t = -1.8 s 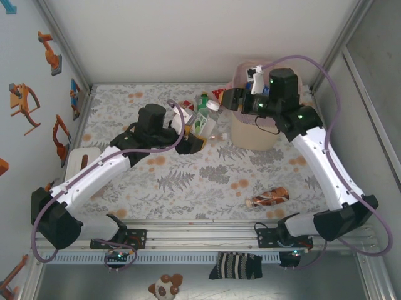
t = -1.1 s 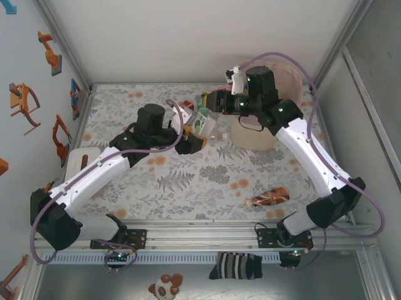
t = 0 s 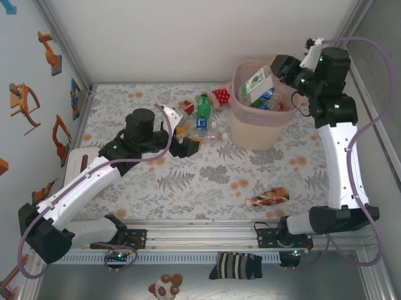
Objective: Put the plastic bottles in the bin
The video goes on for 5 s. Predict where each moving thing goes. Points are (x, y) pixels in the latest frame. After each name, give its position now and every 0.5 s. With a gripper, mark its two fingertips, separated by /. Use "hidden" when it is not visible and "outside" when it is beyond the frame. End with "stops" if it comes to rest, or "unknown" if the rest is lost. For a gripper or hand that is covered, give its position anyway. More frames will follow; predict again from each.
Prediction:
clear bottle with green and white label: (258, 85) (263, 93) (256, 99) (256, 101) (257, 103) stops
brown coffee bottle: (268, 197) (268, 197) (268, 197) (268, 197) (268, 197) (268, 197) (268, 197) (268, 197) (268, 197) (268, 192) (261, 162)
robot's left gripper: (189, 125)/(201, 138) (186, 126)/(199, 139) (185, 126)/(198, 139) (185, 126)/(198, 139) (186, 128)/(199, 140) (205, 141)/(215, 154) (238, 171)/(244, 188) (252, 193)/(255, 211) (251, 198)/(253, 210) (251, 198)/(252, 205) (239, 170)/(242, 177)
robot's right gripper: (273, 61)/(280, 65) (276, 74)/(281, 79) (262, 87)/(268, 91) (261, 94)/(272, 99) (273, 86)/(286, 91) (282, 92)/(296, 96) (290, 96)/(305, 100) stops

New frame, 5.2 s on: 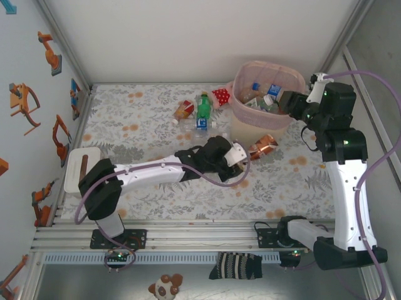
brown coffee bottle: (258, 150) (249, 124) (250, 117) (255, 109) (264, 93) (267, 85) (261, 88) (256, 91) (256, 93) (256, 94) (257, 97)
robot's left gripper: (239, 159)/(242, 165) (235, 137)/(239, 142) (239, 133)/(243, 138) (240, 127)/(246, 135) (227, 126)/(236, 136) (209, 125)/(219, 136) (201, 126)/(212, 137) (200, 127)/(211, 137) (192, 124)/(205, 134) (188, 126)/(201, 134) (188, 129)/(200, 137)
robot's right gripper: (284, 95)/(299, 99) (262, 90)/(277, 93) (254, 91)/(264, 96) (256, 91)/(263, 95) (275, 70)/(286, 76) (271, 59)/(282, 65) (258, 64)/(269, 70) (264, 69)/(281, 76) (273, 63)/(290, 68) (259, 64)/(270, 67) (262, 78)/(272, 81)

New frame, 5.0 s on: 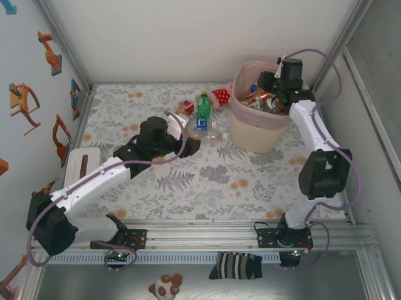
clear unlabelled bottle: (208, 137) (208, 137) (208, 137) (208, 137) (209, 139) (209, 140) (208, 141) (206, 141) (207, 119) (209, 110) (211, 107)
robot's left gripper: (188, 129)/(200, 137) (182, 123)/(194, 129) (195, 126)/(205, 131) (197, 131)/(207, 137) (200, 139)/(211, 147) (199, 143)/(210, 151) (200, 146)/(209, 152) (197, 148)/(206, 154) (196, 128)/(205, 135) (203, 117)/(210, 126) (205, 117)/(211, 126)
robot's right gripper: (262, 78)/(272, 82) (275, 65)/(286, 69) (289, 76)/(303, 80) (294, 80)/(308, 84) (293, 81)/(307, 85) (291, 83)/(305, 86) (291, 83)/(305, 86) (288, 83)/(302, 87) (270, 80)/(280, 83) (236, 81)/(244, 82) (218, 81)/(225, 81)

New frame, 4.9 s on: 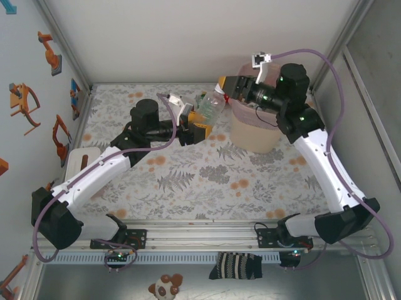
brown coffee bottle: hidden hidden hidden (258, 96) (258, 96) (258, 96) (253, 91) (249, 93) (249, 97) stops
clear unlabelled bottle: (211, 107) (211, 107) (211, 107) (217, 103) (249, 87) (277, 91) (282, 102) (284, 108) (287, 110) stops
robot's left gripper: (205, 117)/(211, 126) (205, 117)/(211, 126) (205, 116)/(211, 125) (203, 113)/(212, 125) (193, 114)/(203, 127) (191, 116)/(202, 129) (192, 117)/(203, 129) (193, 117)/(203, 129) (192, 117)/(204, 129) (190, 121)/(202, 129) (186, 122)/(198, 130)
robot's right gripper: (220, 80)/(228, 80) (216, 82)/(222, 82) (216, 83)/(221, 83) (219, 81)/(223, 82) (261, 53)/(267, 55) (284, 69)/(291, 70) (280, 89)/(286, 90) (276, 95)/(287, 96) (281, 87)/(294, 88) (277, 94)/(287, 96) (281, 94)/(292, 96)

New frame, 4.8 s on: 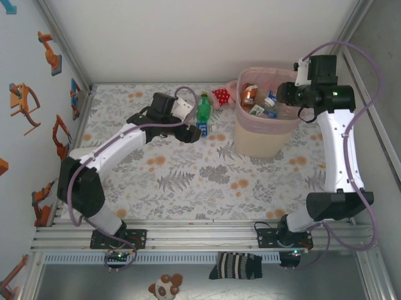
clear bottle with blue label: (197, 129) (197, 129) (197, 130) (200, 134) (200, 134) (201, 127) (204, 117) (208, 105) (211, 102) (214, 101) (232, 94)
robot's left gripper: (187, 123)/(200, 131) (186, 119)/(199, 128) (188, 123)/(200, 132) (189, 139)/(200, 147) (191, 141)/(200, 147) (190, 139)/(198, 144) (194, 126)/(202, 132) (206, 115)/(211, 124) (210, 113)/(213, 123) (211, 113)/(213, 123) (207, 112)/(212, 126)
robot's right gripper: (280, 94)/(291, 96) (281, 96)/(291, 97) (282, 96)/(292, 97) (280, 97)/(291, 99) (280, 98)/(291, 100) (279, 96)/(289, 98) (268, 86)/(276, 88) (238, 80)/(245, 80) (218, 80)/(225, 80) (217, 79)/(222, 79) (225, 76)/(230, 76)

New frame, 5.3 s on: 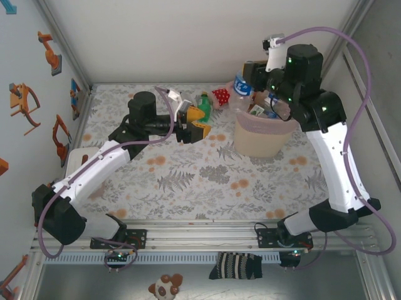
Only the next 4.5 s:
clear bottle with green and white label: (258, 110) (258, 110) (258, 110) (261, 108) (261, 107) (263, 108) (264, 109) stops
clear bottle with blue label: (242, 91) (271, 91) (271, 92) (268, 94) (268, 94) (269, 94) (270, 94) (270, 96) stops
robot's left gripper: (204, 113)/(210, 127) (202, 114)/(209, 127) (202, 114)/(209, 126) (201, 113)/(208, 125) (201, 113)/(208, 125) (199, 114)/(206, 126) (197, 115)/(204, 127) (193, 115)/(202, 126) (183, 114)/(196, 121) (173, 111)/(186, 114)
robot's right gripper: (245, 66)/(252, 65) (266, 64)/(273, 60) (263, 73)/(267, 68) (259, 89)/(266, 78) (258, 81)/(267, 73) (265, 73)/(270, 73) (271, 83)/(277, 83) (273, 87)/(277, 87) (274, 84)/(278, 84) (284, 80)/(289, 81)

